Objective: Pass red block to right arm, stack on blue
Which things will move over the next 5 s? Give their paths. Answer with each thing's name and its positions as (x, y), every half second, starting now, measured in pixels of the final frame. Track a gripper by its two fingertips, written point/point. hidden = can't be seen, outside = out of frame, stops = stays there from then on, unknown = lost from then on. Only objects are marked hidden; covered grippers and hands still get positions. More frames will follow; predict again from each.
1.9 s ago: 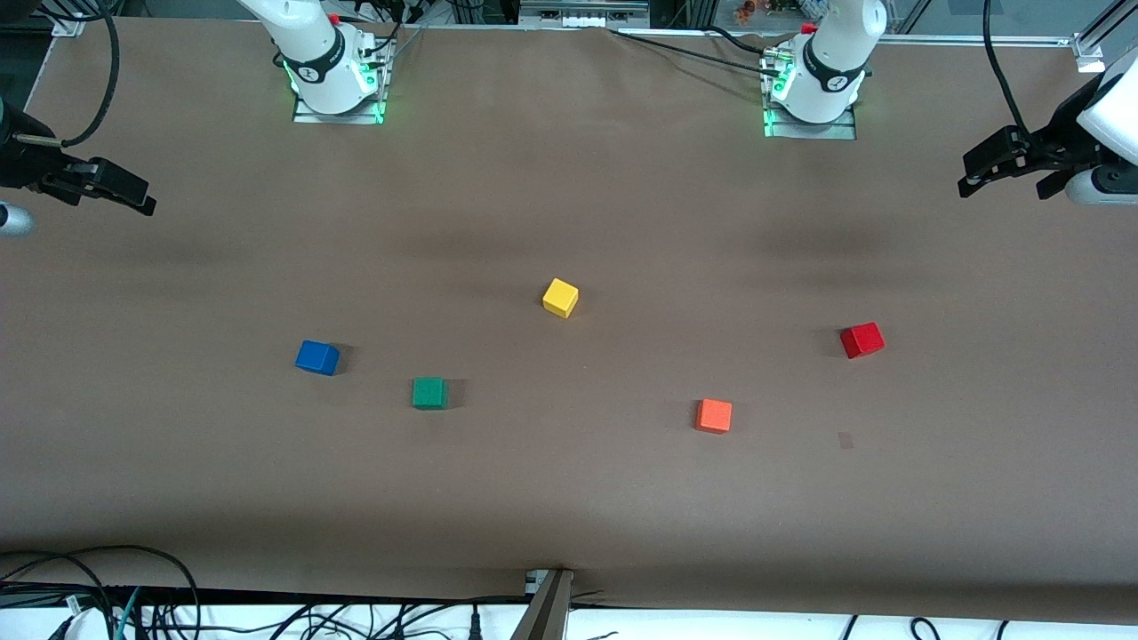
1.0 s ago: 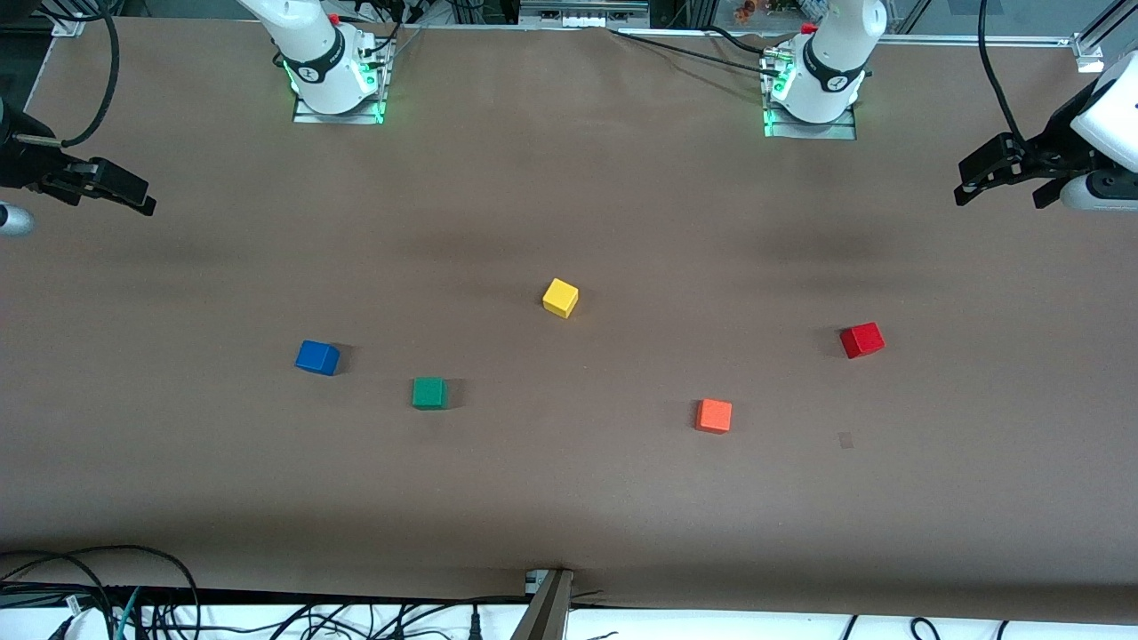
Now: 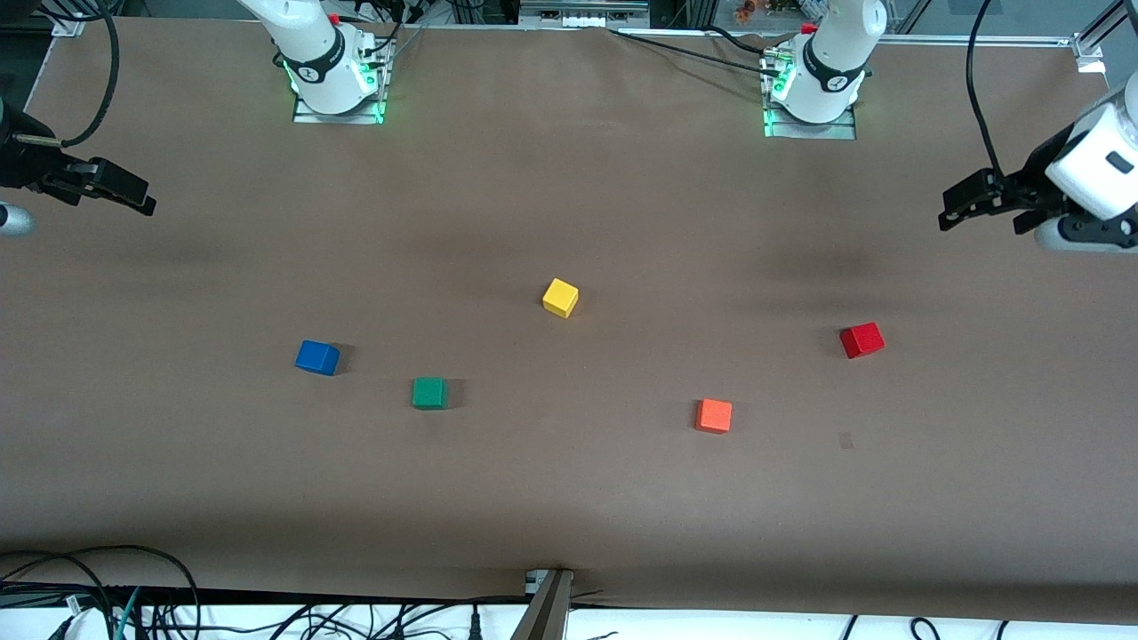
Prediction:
red block: (862, 340) (862, 340) (862, 340) (862, 340) (862, 340) (862, 340) (868, 343) (879, 350) (888, 355) (875, 354) (863, 352)
robot's left gripper: (943, 223)/(1012, 226) (945, 239)/(1013, 241) (923, 266)/(987, 268) (901, 297)/(957, 297) (859, 331)/(907, 332) (852, 339)/(898, 339) (854, 339)/(888, 339) (863, 341)/(891, 346) (885, 349)/(911, 364) (893, 355)/(913, 381) (875, 349)/(889, 379)

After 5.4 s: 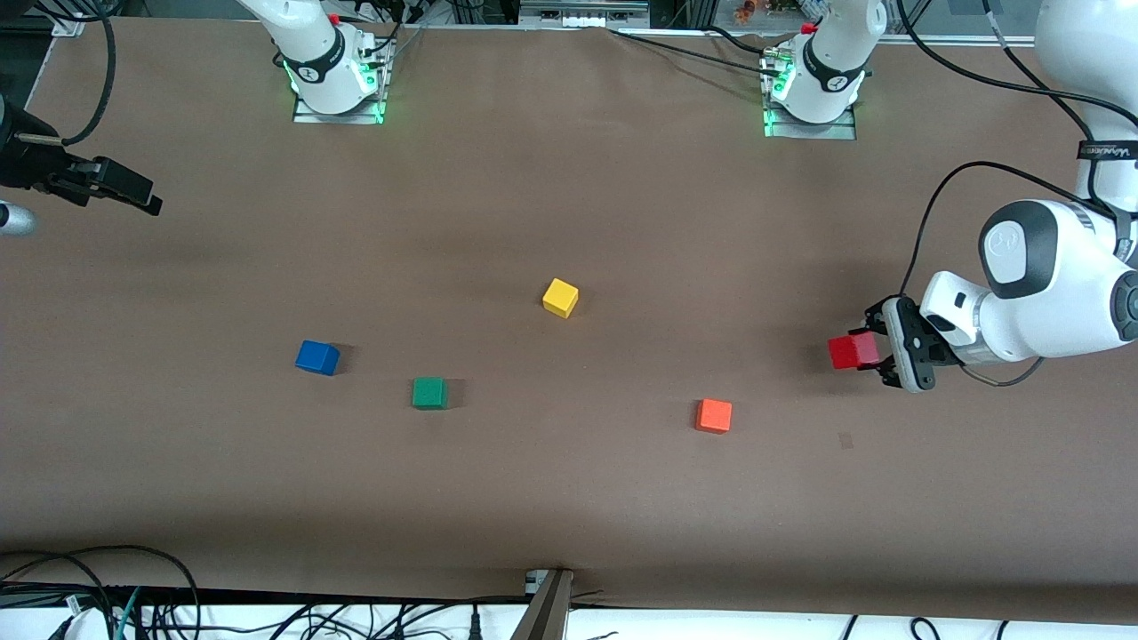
red block: (853, 350) (779, 338) (700, 314) (600, 268) (501, 220) (480, 227) (469, 236) (462, 242) (462, 242) (462, 244) (450, 247)
robot's left gripper: (852, 335)/(860, 366) (786, 325)/(786, 357) (707, 300)/(702, 332) (611, 267)/(604, 302) (514, 205)/(504, 242) (495, 210)/(485, 247) (476, 224)/(468, 260) (475, 226)/(468, 262) (475, 228)/(468, 265) (489, 225)/(479, 284) (565, 261)/(553, 324)
robot's right gripper: (91, 200)/(156, 208) (118, 203)/(177, 208) (257, 241)/(293, 243) (369, 264)/(393, 269) (419, 268)/(424, 278) (427, 255)/(424, 264) (444, 241)/(444, 245) (461, 234)/(463, 236) (472, 240)/(474, 239) (472, 240)/(473, 239) (457, 242)/(466, 237)

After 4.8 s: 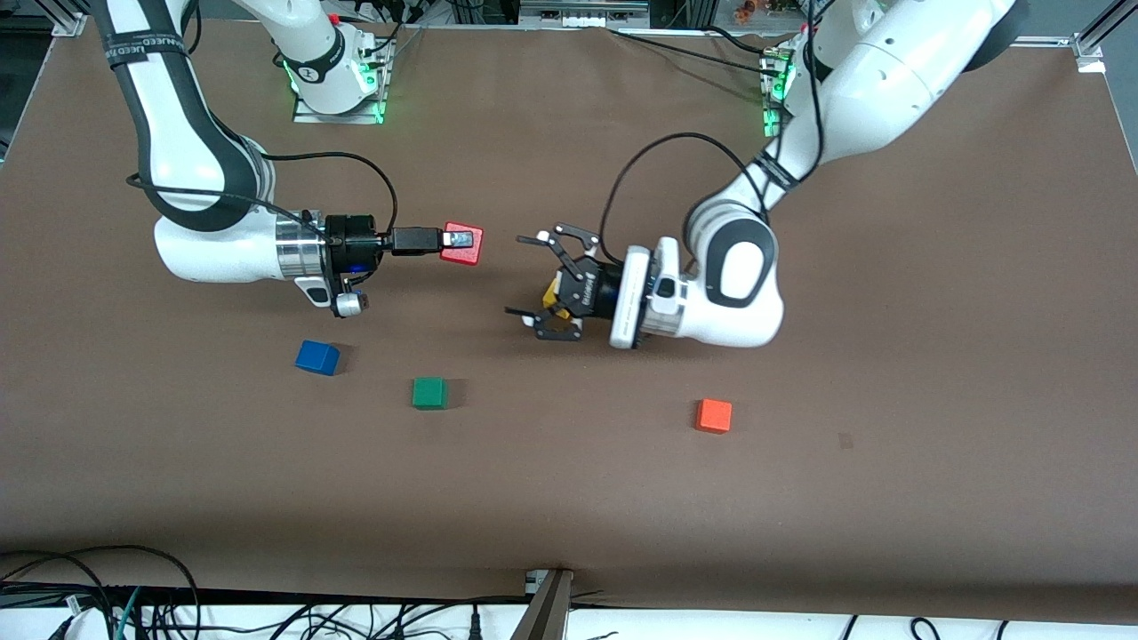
red block: (461, 244) (438, 252) (390, 283) (340, 316) (307, 347) stops
robot's left gripper: (518, 242)/(507, 306) (624, 281)/(614, 345) (713, 290)/(703, 353) (809, 258)/(794, 320) (906, 248)/(906, 313) (967, 230)/(1005, 294) (940, 237)/(998, 290) (951, 255)/(1021, 304) (939, 242)/(1017, 265) (967, 198)/(1046, 209) (952, 190)/(1029, 197)
robot's right gripper: (469, 240)/(472, 238) (437, 251)/(452, 244) (372, 280)/(395, 271) (303, 320)/(332, 311) (287, 348)/(318, 342) (289, 351)/(318, 347) (292, 348)/(321, 345) (289, 348)/(320, 345) (275, 351)/(325, 347) (186, 309)/(246, 311) (100, 222)/(167, 229)

